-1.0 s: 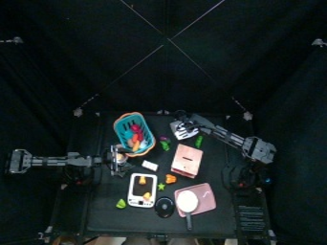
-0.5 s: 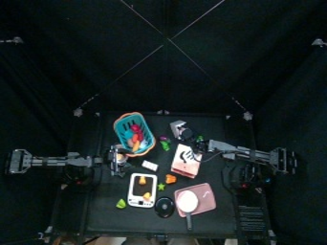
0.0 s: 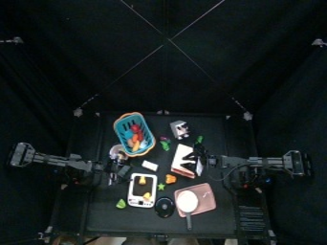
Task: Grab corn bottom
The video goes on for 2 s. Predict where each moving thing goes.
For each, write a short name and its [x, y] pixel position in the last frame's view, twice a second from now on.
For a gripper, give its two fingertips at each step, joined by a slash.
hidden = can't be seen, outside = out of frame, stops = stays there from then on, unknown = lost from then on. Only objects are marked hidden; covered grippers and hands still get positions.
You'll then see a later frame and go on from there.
left gripper: [131, 181]/[134, 166] [134, 182]/[138, 168] [139, 177]/[140, 162] [146, 176]/[145, 162] [150, 177]/[150, 167]

